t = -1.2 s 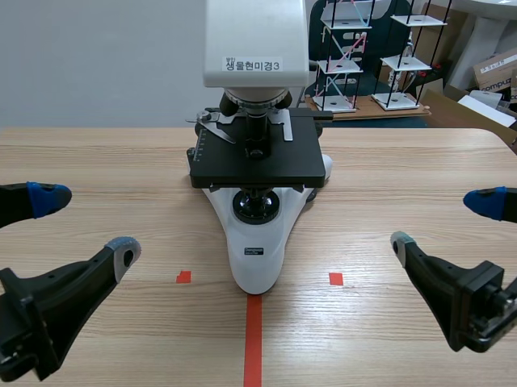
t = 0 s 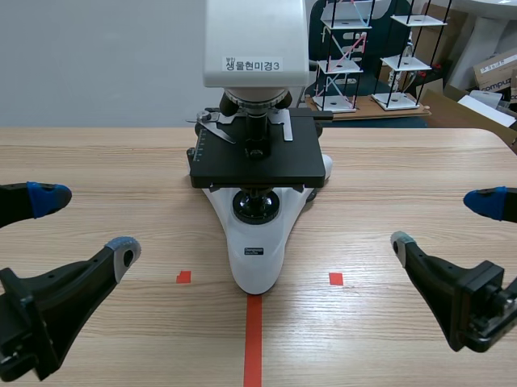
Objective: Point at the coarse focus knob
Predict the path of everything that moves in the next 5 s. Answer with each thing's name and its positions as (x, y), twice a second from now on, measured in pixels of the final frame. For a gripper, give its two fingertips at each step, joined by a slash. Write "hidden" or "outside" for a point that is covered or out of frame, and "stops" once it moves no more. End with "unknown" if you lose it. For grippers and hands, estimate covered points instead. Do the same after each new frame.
robot's right gripper: (413, 238)/(482, 203) (413, 237)/(482, 203) (417, 234)/(480, 203) (417, 234)/(480, 203) (448, 204)/(470, 193) (472, 136)/(472, 136) (461, 2)/(462, 1) (422, 16)/(422, 16) (366, 47)/(367, 47) (355, 59)/(356, 59) (355, 60)/(356, 59)

